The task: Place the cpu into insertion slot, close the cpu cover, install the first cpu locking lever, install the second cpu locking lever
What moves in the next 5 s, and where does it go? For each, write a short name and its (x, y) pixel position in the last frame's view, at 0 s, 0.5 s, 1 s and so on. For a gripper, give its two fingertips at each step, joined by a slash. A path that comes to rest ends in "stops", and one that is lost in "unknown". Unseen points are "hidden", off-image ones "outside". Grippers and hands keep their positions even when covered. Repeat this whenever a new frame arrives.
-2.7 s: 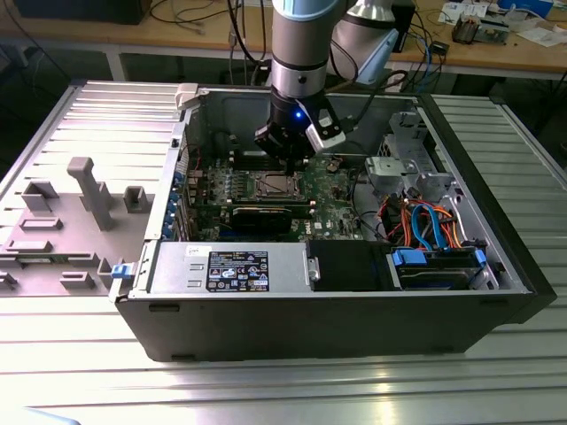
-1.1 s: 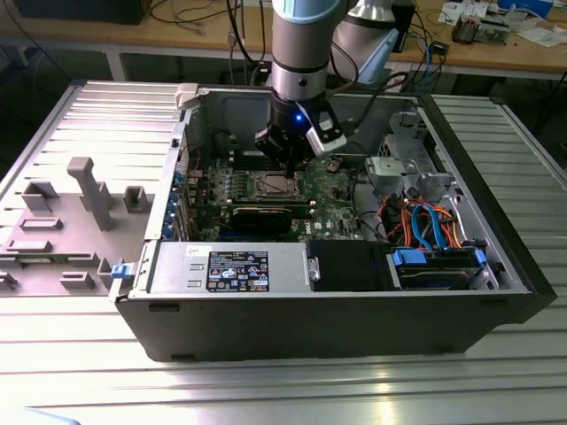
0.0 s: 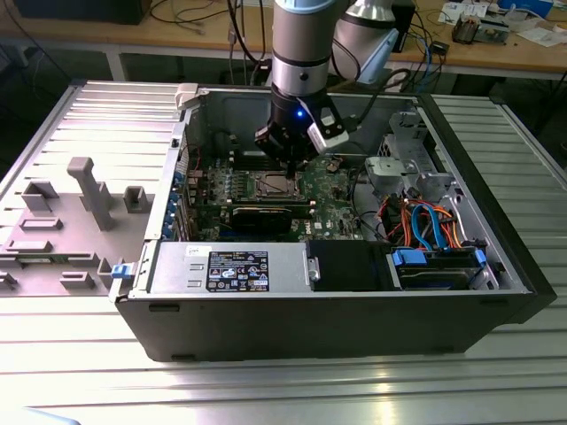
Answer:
gripper: (291, 175)/(290, 176) (291, 177)/(290, 177) (291, 182)/(290, 182) (287, 184)/(287, 184) (284, 187)/(284, 187) (283, 183)/(282, 183) (283, 182)/(282, 182) (283, 185)/(282, 185) (282, 186)/(282, 186) (275, 187)/(275, 187) (275, 186)/(275, 187)

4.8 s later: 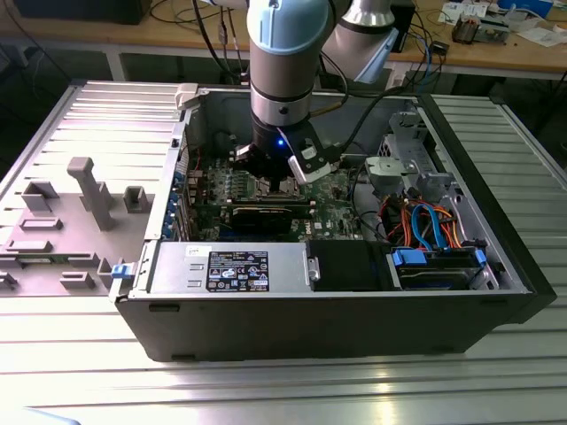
gripper: (275, 187)/(275, 187) (276, 187)/(275, 187) (276, 187)/(275, 187) (273, 187)/(273, 187) (270, 188)/(269, 188) (266, 189)/(266, 189) (264, 191)/(264, 191) (261, 192)/(260, 192) stops

